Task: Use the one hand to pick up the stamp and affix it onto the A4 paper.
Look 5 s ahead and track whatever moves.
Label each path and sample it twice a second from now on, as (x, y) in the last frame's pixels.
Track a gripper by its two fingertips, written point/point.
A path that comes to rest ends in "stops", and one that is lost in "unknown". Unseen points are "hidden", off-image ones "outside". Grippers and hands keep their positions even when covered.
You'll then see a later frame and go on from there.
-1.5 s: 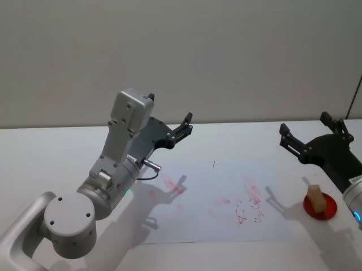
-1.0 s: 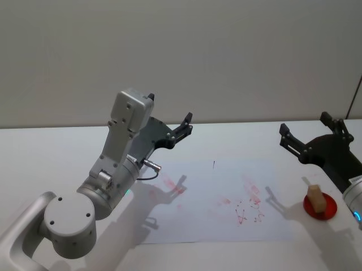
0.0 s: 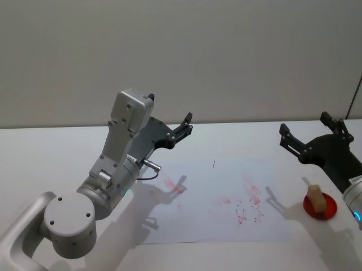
wooden stamp: (317, 199) (317, 199) (317, 199) (317, 199) (317, 199) (317, 199) (313, 195) (307, 188) (288, 175) (262, 168) (256, 169)
robot's right gripper: (282, 130)/(321, 118) (290, 144)/(329, 134) (302, 170)/(343, 162) (302, 189)/(341, 182) (299, 200)/(337, 192) (302, 202)/(330, 196) (310, 201)/(321, 199) (307, 196)/(315, 194) (283, 176)/(290, 173) (259, 171)/(265, 168) (254, 174)/(260, 170)

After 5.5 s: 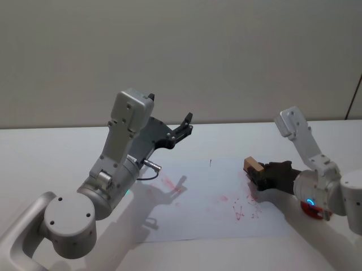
wooden stamp: (254, 168) (258, 140) (280, 140) (300, 178) (317, 204) (321, 207) (312, 195) (305, 185) (306, 180) (312, 183) (318, 188)
red round ink pad: (318, 204) (318, 204) (318, 204) (318, 204) (326, 209) (330, 209) (325, 200) (324, 200) (325, 209) stops
robot's right gripper: (251, 173)/(257, 170) (251, 145)/(258, 142) (277, 140)/(285, 136) (295, 180)/(303, 178) (313, 214)/(321, 212) (319, 219)/(327, 216) (310, 205)/(317, 202) (300, 189)/(308, 186) (299, 184)/(307, 181) (308, 189)/(316, 186) (313, 193)/(321, 190)

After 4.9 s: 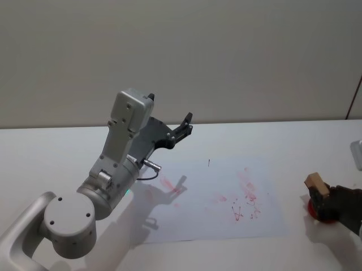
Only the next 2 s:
wooden stamp: (317, 187) (319, 193) (322, 195) (323, 199) (323, 199)
robot's right gripper: (312, 192)/(321, 189) (314, 198)/(322, 195) (318, 201)/(326, 199) (311, 204)/(332, 197) (305, 206)/(340, 196)

